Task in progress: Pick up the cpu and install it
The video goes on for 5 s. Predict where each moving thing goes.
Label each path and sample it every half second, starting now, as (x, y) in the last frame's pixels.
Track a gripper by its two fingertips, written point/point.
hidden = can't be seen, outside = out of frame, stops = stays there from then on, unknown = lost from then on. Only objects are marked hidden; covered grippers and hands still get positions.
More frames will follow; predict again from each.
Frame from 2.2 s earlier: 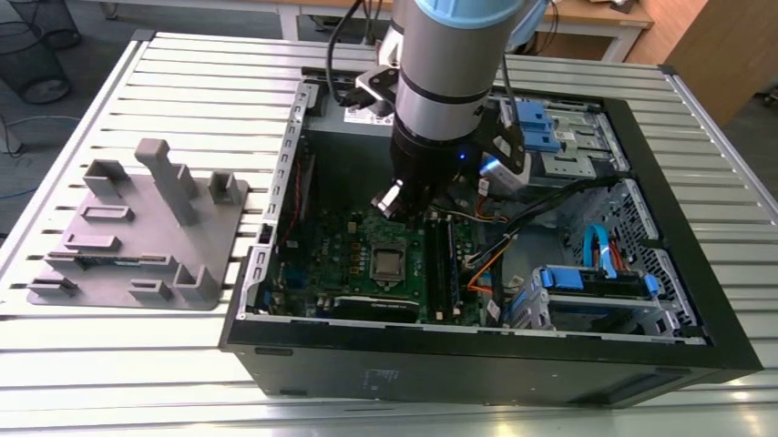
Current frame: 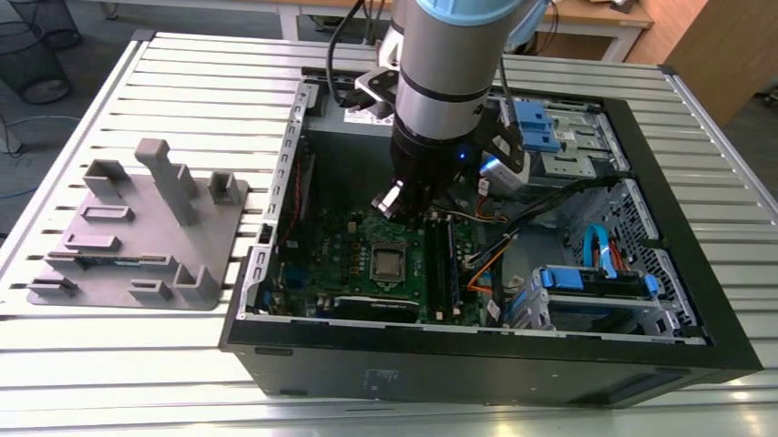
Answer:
gripper: (415, 230)/(415, 230) (415, 230)/(415, 230) (415, 230)/(415, 230) (414, 231)/(414, 231) (408, 235)/(407, 236) stops

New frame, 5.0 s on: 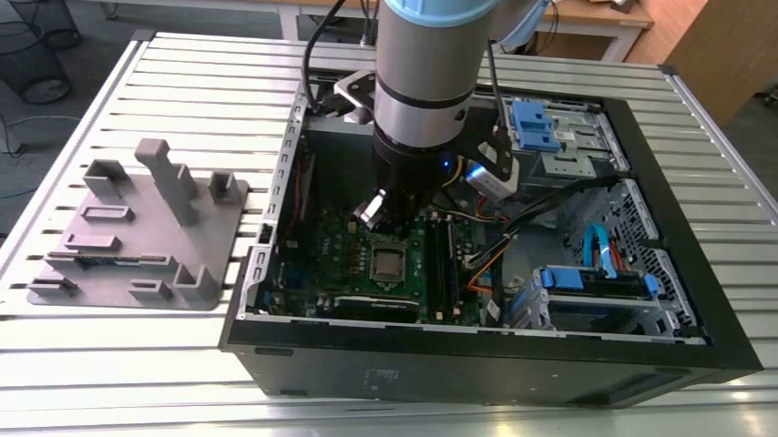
gripper: (404, 238)/(403, 239) (404, 238)/(403, 238) (403, 235)/(403, 235) (403, 234)/(403, 234) (404, 227)/(403, 227) (406, 223)/(406, 223) (410, 221)/(410, 222) (414, 219)/(413, 219) (416, 215)/(416, 216) (417, 212)/(417, 212) (417, 208)/(417, 209)

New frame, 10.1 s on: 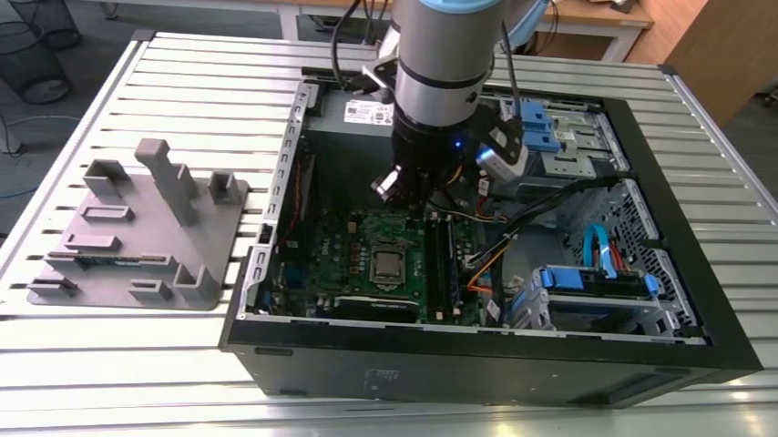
gripper: (418, 217)/(418, 218) (418, 220)/(418, 221) (418, 223)/(418, 223) (419, 226)/(418, 226) (419, 228)/(418, 229) (419, 231)/(418, 231) (419, 234)/(418, 234) (419, 236)/(418, 236) stops

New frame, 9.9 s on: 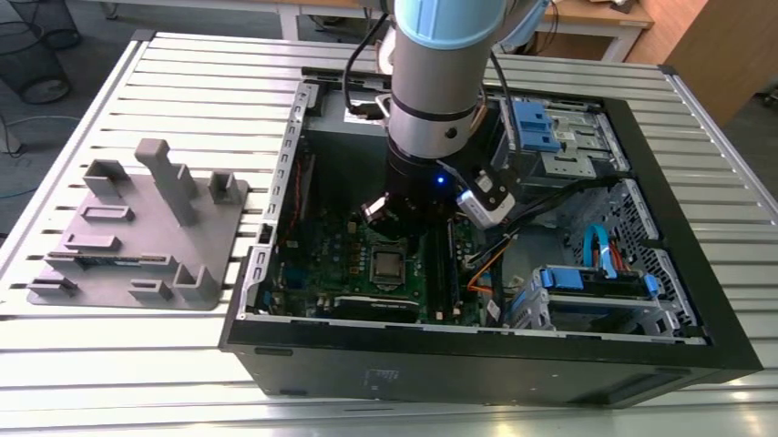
gripper: (414, 254)/(414, 254) (414, 256)/(414, 257) (414, 259)/(414, 259) (414, 261)/(413, 261) (414, 264)/(413, 264) (414, 268)/(413, 268) (414, 271)/(413, 271) (414, 272)/(413, 273) (414, 274)/(413, 274) (415, 277)/(414, 277) (415, 280)/(414, 280)

